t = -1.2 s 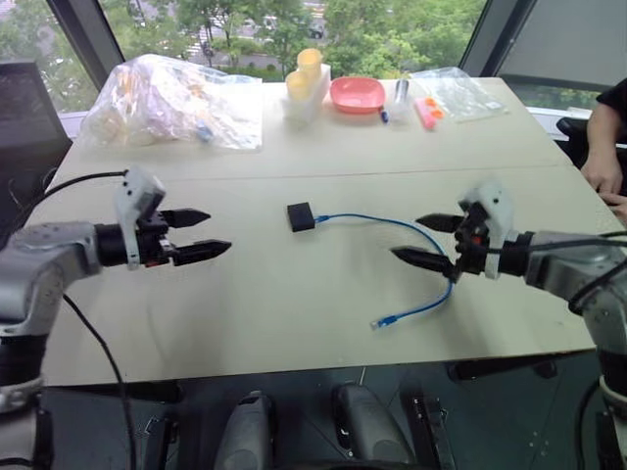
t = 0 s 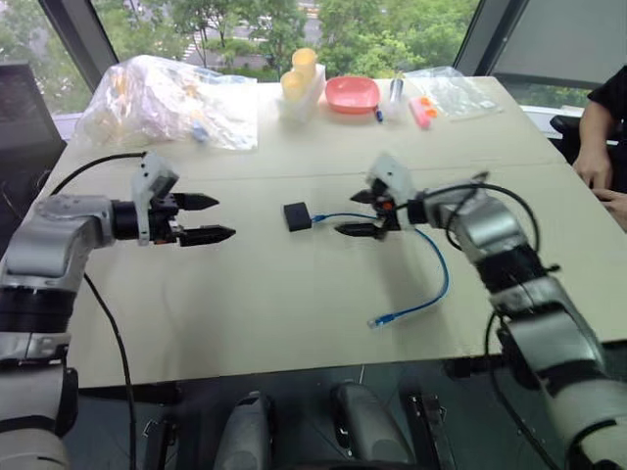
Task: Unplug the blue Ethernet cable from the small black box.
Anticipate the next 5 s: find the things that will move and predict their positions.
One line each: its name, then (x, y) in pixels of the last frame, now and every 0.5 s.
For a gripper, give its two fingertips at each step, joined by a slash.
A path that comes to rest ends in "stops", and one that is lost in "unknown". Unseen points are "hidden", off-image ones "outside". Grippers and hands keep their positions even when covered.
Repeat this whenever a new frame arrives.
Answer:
small black box: (298, 216) (299, 211) (304, 203) (297, 147) (295, 155) (292, 157) (285, 164) (295, 170) (296, 173) stops
blue Ethernet cable: (399, 260) (397, 260) (397, 260) (393, 224) (392, 224) (389, 224) (390, 229) (395, 236) stops
left gripper: (236, 231)/(219, 202) (228, 227)/(209, 197) (219, 217)/(197, 191) (276, 152)/(263, 141) (300, 150)/(294, 146) (296, 151)/(293, 154) (290, 157)/(287, 160) (301, 163)/(297, 166) (301, 166)/(297, 168) stops
right gripper: (334, 228)/(350, 199) (321, 221)/(329, 201) (321, 213)/(322, 208) (319, 157)/(320, 152) (318, 172)/(319, 159) (327, 183)/(334, 154) (343, 182)/(363, 150) (323, 192)/(333, 170) (318, 189)/(324, 176) stops

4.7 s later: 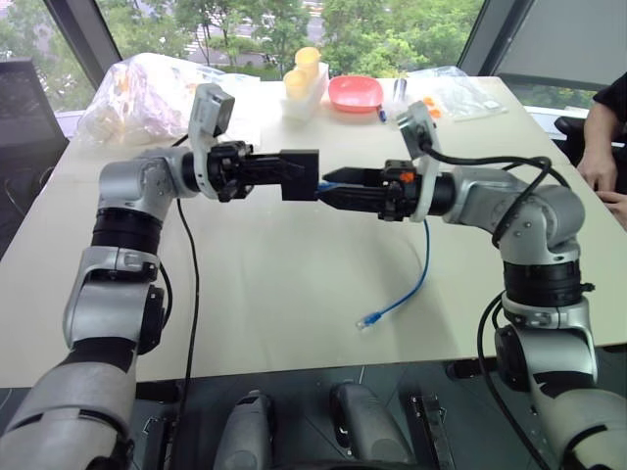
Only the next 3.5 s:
small black box: (300, 175) (301, 175) (301, 174) (300, 174) (299, 175) (272, 158) (297, 184) (286, 198)
blue Ethernet cable: (391, 240) (392, 240) (391, 240) (391, 240) (394, 241) (412, 244) (412, 255) (412, 255)
left gripper: (305, 168)/(301, 170) (305, 169)/(302, 171) (306, 168)/(302, 171) (305, 167)/(301, 170) (305, 167)/(301, 170) (277, 152)/(274, 155) (301, 181)/(297, 179) (296, 196)/(292, 187)
right gripper: (316, 194)/(322, 177) (317, 191)/(321, 182) (317, 192)/(322, 179) (318, 187)/(320, 181) (324, 188)/(326, 183) (355, 203)/(357, 199) (362, 211)/(371, 208) (367, 191)/(403, 184)

